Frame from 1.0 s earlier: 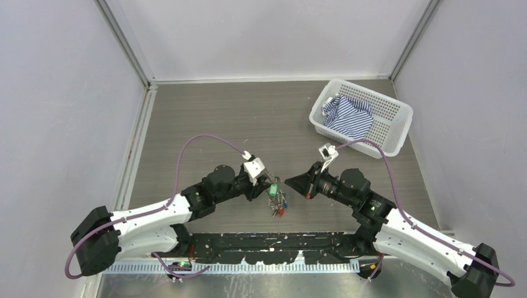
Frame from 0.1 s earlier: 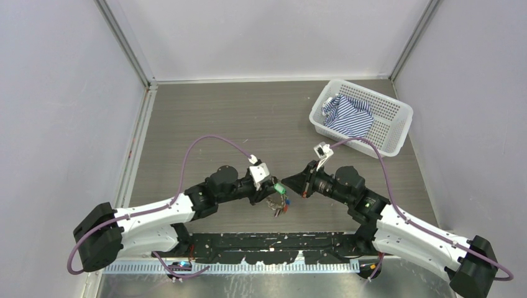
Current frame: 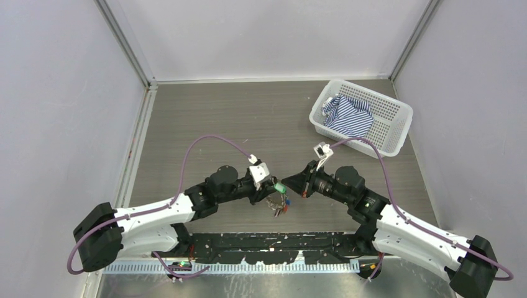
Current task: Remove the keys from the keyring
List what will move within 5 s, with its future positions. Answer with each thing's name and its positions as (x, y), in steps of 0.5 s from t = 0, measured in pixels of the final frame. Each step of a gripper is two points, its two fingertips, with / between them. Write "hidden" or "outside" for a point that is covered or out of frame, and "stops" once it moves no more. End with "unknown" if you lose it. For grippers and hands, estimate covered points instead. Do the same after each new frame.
large metal keyring with tagged keys: (277, 198) (276, 198) (276, 197) (273, 197) (271, 197) (265, 197) (258, 197) (247, 187) (245, 180) stops
key with green tag: (279, 187) (280, 178) (280, 183) (280, 184) (281, 186) (285, 181) (290, 175) (297, 175) hidden hidden (304, 169)
robot's left gripper: (274, 184)/(276, 189) (275, 182)/(278, 187) (275, 183)/(276, 184) (274, 183)/(274, 184) (272, 182)/(272, 182) (270, 183)/(270, 184) (258, 177)/(258, 177) (244, 167)/(245, 167) (232, 150)/(255, 156) (227, 143)/(252, 148) (217, 147)/(243, 151)
robot's right gripper: (282, 181)/(283, 180) (282, 180)/(282, 180) (286, 177)/(287, 177) (293, 179)/(294, 179) (288, 184)/(288, 183) (284, 186)/(284, 186) (298, 173)/(299, 173) (302, 171)/(302, 171) (299, 166)/(308, 167) (291, 151)/(315, 154) (292, 128)/(317, 133)

